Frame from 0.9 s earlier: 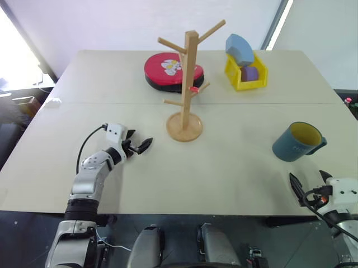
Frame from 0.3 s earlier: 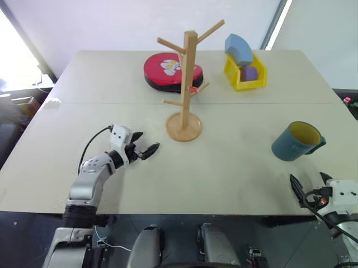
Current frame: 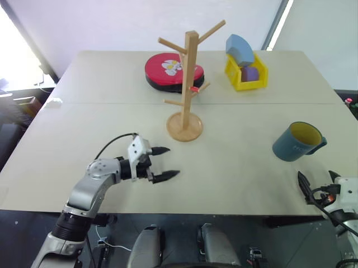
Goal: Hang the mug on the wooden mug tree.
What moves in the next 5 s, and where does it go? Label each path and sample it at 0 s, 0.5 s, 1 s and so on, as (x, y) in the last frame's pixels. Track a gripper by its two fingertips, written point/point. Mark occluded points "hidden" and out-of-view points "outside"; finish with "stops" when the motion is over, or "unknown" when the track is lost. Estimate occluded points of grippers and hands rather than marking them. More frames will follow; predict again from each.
teal mug with yellow interior: (297, 141) (297, 141) (297, 141) (290, 142) (272, 145) (210, 126) (187, 111) (181, 107) (181, 108) (183, 109) (185, 109)
left gripper: (170, 150)/(180, 171) (192, 152)/(200, 179) (190, 152)/(199, 178) (189, 151)/(198, 177) (182, 147)/(192, 171) (161, 129)/(173, 149) (150, 118)/(164, 137) (147, 104)/(162, 123) (147, 100)/(162, 120) (130, 108)/(147, 122) (114, 118)/(133, 126)
right gripper: (298, 171)/(328, 170) (313, 150)/(344, 150) (305, 149)/(333, 145) (301, 147)/(316, 144) (287, 143)/(291, 140) (223, 111)/(226, 108) (198, 94)/(201, 91) (191, 91)/(195, 86) (187, 93)/(193, 87) (215, 110)/(225, 101) (238, 124)/(251, 116)

